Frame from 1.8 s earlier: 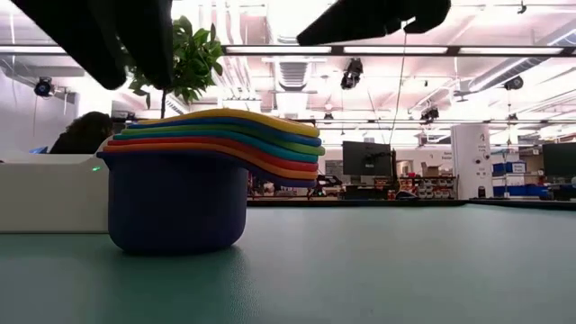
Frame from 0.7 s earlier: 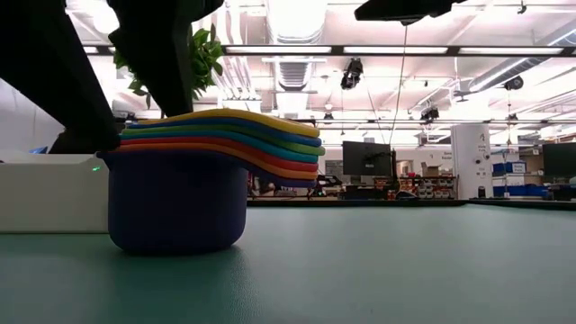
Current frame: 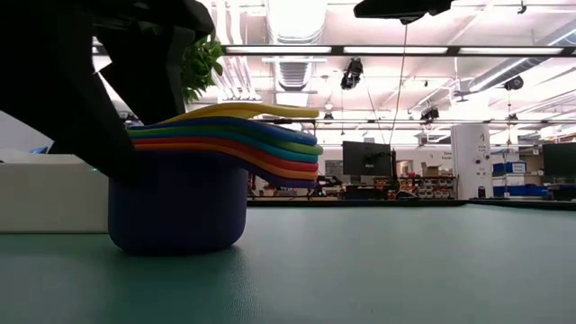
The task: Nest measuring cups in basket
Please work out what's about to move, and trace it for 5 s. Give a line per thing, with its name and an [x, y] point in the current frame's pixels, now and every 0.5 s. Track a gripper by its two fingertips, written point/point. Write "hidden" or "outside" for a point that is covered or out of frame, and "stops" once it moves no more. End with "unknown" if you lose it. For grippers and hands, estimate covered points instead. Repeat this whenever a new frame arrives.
stack of colorful nested measuring cups: [198, 176] [198, 176] [210, 172] [219, 139] [205, 82] [151, 35] [102, 72] [75, 122] [64, 151] [70, 161] [74, 166]
robot's left gripper: [181, 167]/[139, 193] [168, 174]/[152, 183] [176, 164]/[164, 171] [186, 133]/[174, 138] [200, 29]/[190, 26] outside [91, 57]/[87, 59] [62, 108]/[59, 110] [53, 140]/[51, 142] [63, 146]/[62, 149] [68, 151]/[67, 154]

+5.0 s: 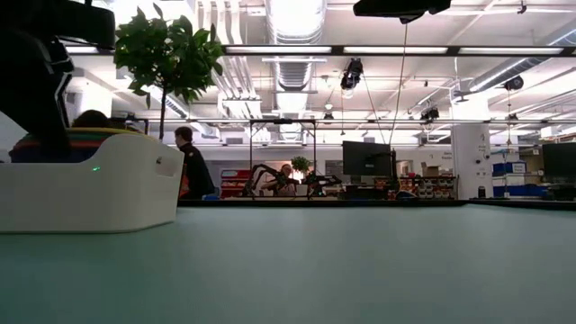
stack of colorful nested measuring cups: [74, 166] [63, 179] stops
robot's left gripper: [68, 151]/[67, 154] [58, 166]/[56, 169] [61, 166]/[58, 169] [61, 166]/[59, 169] [66, 164]/[64, 168] [77, 132]/[69, 135] outside outside outside [162, 23]/[162, 23] [138, 19]/[138, 19]
robot's right gripper: [357, 6]/[357, 6] [357, 5]/[357, 5] [357, 5]/[357, 5] [357, 5]/[357, 5] [357, 5]/[357, 5] [357, 5]/[357, 5] [358, 5]/[358, 5] outside outside [421, 17]/[421, 17] [449, 25]/[449, 25]

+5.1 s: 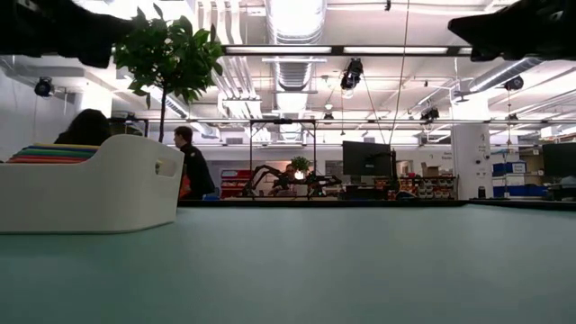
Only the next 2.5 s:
robot's left gripper: [135, 24]/[135, 24] [134, 40]/[134, 40] stops
robot's right gripper: [452, 25]/[452, 25] [468, 38]/[468, 38] [471, 66]/[471, 66] [463, 77]/[463, 77] stops

